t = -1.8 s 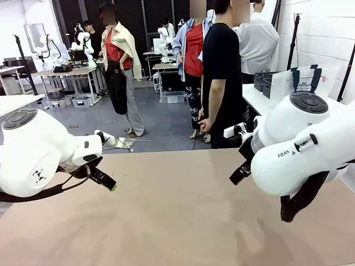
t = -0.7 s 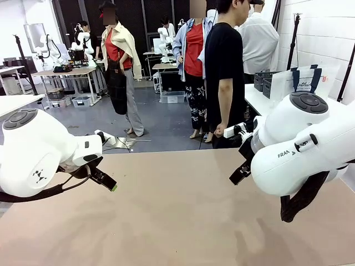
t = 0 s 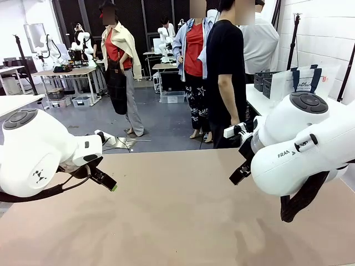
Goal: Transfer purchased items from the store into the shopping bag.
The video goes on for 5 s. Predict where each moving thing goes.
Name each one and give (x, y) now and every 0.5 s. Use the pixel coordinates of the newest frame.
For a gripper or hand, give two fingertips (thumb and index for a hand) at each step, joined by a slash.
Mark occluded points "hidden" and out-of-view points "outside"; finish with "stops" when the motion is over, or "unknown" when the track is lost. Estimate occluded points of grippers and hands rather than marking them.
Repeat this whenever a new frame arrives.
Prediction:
translucent shopping bag with navy handles: (303, 86) (303, 86) (301, 86) (290, 85) (276, 81) (254, 87) (228, 103) (200, 127) (183, 155) (175, 167) (171, 168)
hand on the left: (240, 127)/(237, 132) (265, 103)/(263, 107) (274, 90)/(273, 95) (262, 83)/(261, 87) (246, 81)/(246, 86) (228, 88)/(229, 94) (216, 96)/(217, 106) (191, 108)/(193, 119) (172, 130)/(173, 142) (171, 139)/(168, 150) (180, 139)/(171, 147)
hand on the right: outside outside (244, 82)/(246, 95) (248, 83)/(253, 97) (251, 94)/(257, 102) (245, 109)/(245, 115) (238, 114)/(235, 124) (217, 135)/(219, 150) (201, 156)/(204, 172) (203, 154)/(210, 171) (214, 139)/(225, 158)

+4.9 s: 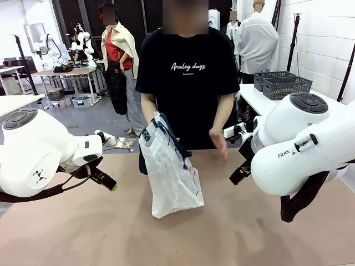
hand on the left: (179, 139)/(169, 147) (187, 137)/(180, 145) (196, 136)/(190, 143) (200, 138)/(196, 145) (200, 150)/(196, 156) (224, 139)/(221, 146) (243, 124)/(242, 131) (271, 92)/(269, 99) (269, 91)/(268, 99) (269, 87)/(269, 96) (265, 81)/(269, 90)
hand on the right: (214, 139)/(225, 159) (217, 139)/(225, 154) (220, 138)/(225, 148) (221, 130)/(224, 136) (219, 104)/(223, 111) (223, 100)/(225, 107) outside outside (266, 81)/(271, 81) (266, 82)/(271, 81) (265, 79)/(271, 78)
robot's left gripper: (114, 189)/(96, 179) (114, 189)/(96, 179) (114, 189)/(96, 179) (114, 189)/(96, 179) (114, 189)/(96, 179) (117, 190)/(100, 179) (125, 174)/(107, 168) (127, 139)/(108, 135) (129, 119)/(111, 118) (133, 120)/(113, 120) (143, 123)/(123, 128)
robot's right gripper: (251, 170)/(233, 183) (251, 170)/(233, 183) (251, 170)/(233, 183) (251, 170)/(233, 183) (251, 170)/(233, 183) (245, 170)/(227, 183) (239, 162)/(219, 173) (230, 135)/(207, 143) (215, 116)/(192, 124) (210, 117)/(185, 123) (189, 114)/(164, 118)

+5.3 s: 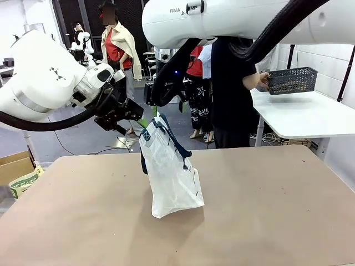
translucent shopping bag with navy handles: (171, 168) (171, 168) (172, 168) (173, 169) (174, 169) (175, 170) (174, 171) (173, 167) (172, 162) (171, 156) (172, 156)
dark gray plastic basket: (291, 81) (285, 89) (286, 95) (273, 108) (264, 125) (266, 143) (274, 159) (279, 170) (281, 174) stops
brown spiral notebook: hidden hidden hidden hidden (262, 127) (262, 144) (268, 159) (273, 170) (275, 174) stops
black pointed hand tool: hidden hidden hidden hidden hidden (272, 143) (278, 154) (283, 164) (285, 167) stops
yellow tape measure: hidden hidden hidden (259, 121) (247, 136) (244, 154) (251, 173) (254, 186) (256, 191) stops
hand on the left: (261, 77)/(267, 86) (264, 79)/(272, 92) (261, 84)/(267, 97) (245, 92)/(247, 107) (236, 102)/(235, 118) (237, 114)/(235, 132) (240, 126)/(238, 145) (240, 136)/(238, 156) (253, 134)/(250, 145) (263, 158)/(253, 167) (271, 165)/(257, 175)
hand on the right: (263, 75)/(270, 75) (259, 77)/(266, 79) (259, 80)/(265, 83) (254, 90)/(259, 97) (250, 101)/(256, 110) (253, 113)/(260, 122) (256, 124)/(263, 134) (257, 131)/(265, 141) (263, 118)/(271, 129) (272, 155)/(284, 160) (274, 162)/(285, 169)
robot's left gripper: (146, 126)/(126, 133) (147, 126)/(128, 134) (148, 130)/(130, 139) (152, 134)/(134, 142) (158, 130)/(140, 138) (160, 131)/(143, 140) (158, 144)/(141, 148) (155, 146)/(147, 147) (151, 146)/(151, 146) (140, 141)/(140, 141) (130, 145)/(130, 145)
robot's right gripper: (180, 112)/(155, 115) (182, 118)/(157, 121) (185, 121)/(160, 124) (191, 125)/(166, 128) (193, 128)/(169, 131) (194, 129)/(170, 132) (196, 128)/(174, 135) (197, 136)/(185, 140) (197, 135)/(196, 136) (209, 131)/(209, 131) (222, 129)/(221, 130)

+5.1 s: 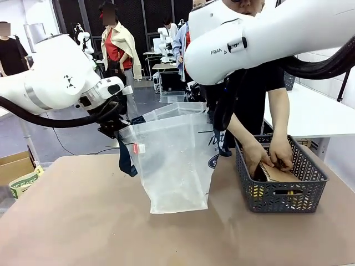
brown spiral notebook: (277, 175) (279, 158) (274, 122) (272, 106) hidden (172, 45) (174, 62) (173, 101) (173, 128) (177, 153) (181, 173)
black pointed hand tool: (285, 167) (292, 140) (303, 129) (290, 114) (286, 118) (270, 112) (264, 114) (268, 116) (268, 116) (261, 109) (218, 93)
hand on the left: (273, 165)/(257, 175) (263, 148)/(260, 161) (260, 122)/(262, 135) (255, 110)/(259, 122) (212, 96)/(216, 93) (171, 45)/(180, 60) (165, 47)/(167, 67) (162, 83)/(163, 98) (162, 101)/(159, 110) (167, 120)/(160, 126) (171, 112)/(165, 122)
hand on the right: (275, 162)/(285, 169) (284, 145)/(290, 151) (294, 128)/(300, 137) (283, 113)/(285, 123) (275, 114)/(279, 126) (259, 111)/(262, 121) (253, 113)/(257, 123) (257, 116)/(262, 126) (258, 115)/(262, 126) (254, 108)/(257, 119) (216, 88)/(217, 103)
robot's left gripper: (129, 146)/(129, 146) (133, 143)/(133, 143) (138, 145)/(138, 145) stops

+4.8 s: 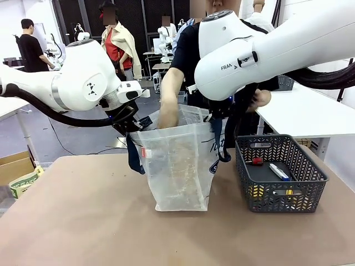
brown spiral notebook: (181, 169) (182, 180) stops
black pointed hand tool: (250, 100) (171, 83) (160, 120) (166, 140) (181, 179) stops
yellow utility knife: (290, 193) (290, 193) (290, 193) (290, 193) (290, 193) (290, 193) (288, 192) (276, 180) (279, 178) (282, 182) (287, 185)
hand on the left: (174, 136)/(165, 142) (166, 76)/(164, 92) (165, 94)/(159, 109) (167, 100)/(161, 114) (174, 101)/(168, 115) (201, 105)/(201, 113) (256, 163)/(252, 172) (268, 176)/(264, 185) (274, 177)/(270, 185) (279, 179)/(275, 190) (276, 180)/(271, 189)
hand on the right: (250, 99)/(250, 109) (166, 73)/(169, 95) (153, 114)/(168, 127) (157, 124)/(174, 131) (181, 121)/(192, 134) (257, 155)/(271, 164) (276, 173)/(292, 181) (269, 167)/(285, 174) (273, 169)/(287, 176) (278, 174)/(293, 181) (278, 174)/(294, 180)

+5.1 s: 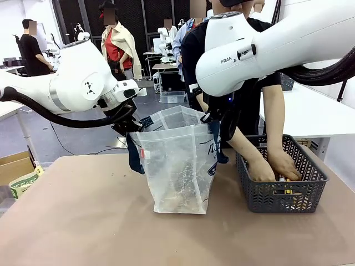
white marker with blue cap: (281, 177) (290, 148) (256, 104) hidden (191, 83) (174, 105) (178, 188) (179, 200) stops
yellow utility knife: (288, 186) (296, 154) (257, 109) hidden (190, 88) (176, 115) (186, 186) (193, 199) stops
dark pen with pink tip: hidden (281, 158) hidden (175, 116) hidden hidden hidden hidden hidden hidden hidden
hand on the left: (275, 181)/(270, 188) (282, 151)/(279, 162) (206, 80)/(205, 90) (184, 105)/(177, 117) (177, 92)/(167, 100) (173, 82)/(167, 88) (190, 95)/(186, 103) (230, 127)/(226, 133) (262, 161)/(256, 166) (260, 164)/(254, 171) (261, 168)/(253, 174)
hand on the right: (278, 175)/(294, 180) (282, 151)/(296, 156) (251, 101)/(255, 113) outside (186, 77)/(187, 93) (169, 107)/(179, 117) (167, 105)/(175, 128) outside (276, 115)/(278, 125) (277, 158)/(287, 167) (276, 179)/(288, 189)

